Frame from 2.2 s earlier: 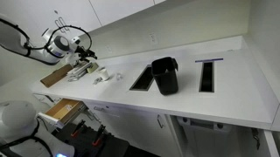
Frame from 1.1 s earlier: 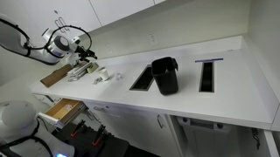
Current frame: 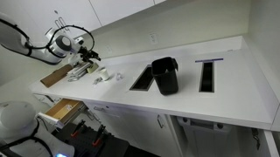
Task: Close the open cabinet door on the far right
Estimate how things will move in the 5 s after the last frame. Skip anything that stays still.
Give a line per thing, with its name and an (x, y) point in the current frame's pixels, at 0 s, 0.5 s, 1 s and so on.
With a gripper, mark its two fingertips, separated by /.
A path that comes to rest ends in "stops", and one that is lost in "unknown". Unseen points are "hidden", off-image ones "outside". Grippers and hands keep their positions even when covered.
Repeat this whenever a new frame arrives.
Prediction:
gripper: (100, 60)/(93, 63) (109, 68)/(103, 69) (114, 84)/(112, 82) (114, 85)/(113, 82) (117, 102)/(120, 93) (140, 117)/(146, 101) (177, 131)/(183, 112) (190, 136)/(196, 117) (199, 147)/(209, 126) outside/(242, 148) outside

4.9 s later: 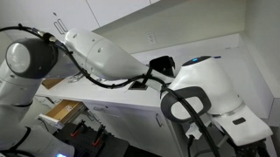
white cabinet door: (271, 149) hidden hidden hidden hidden (263, 153) (241, 154) (218, 149) (216, 147) (217, 146) (219, 144)
gripper: outside outside outside outside outside outside outside (213, 140)/(213, 140) (226, 142)/(226, 142) (224, 134)/(224, 133) (207, 127)/(207, 127)

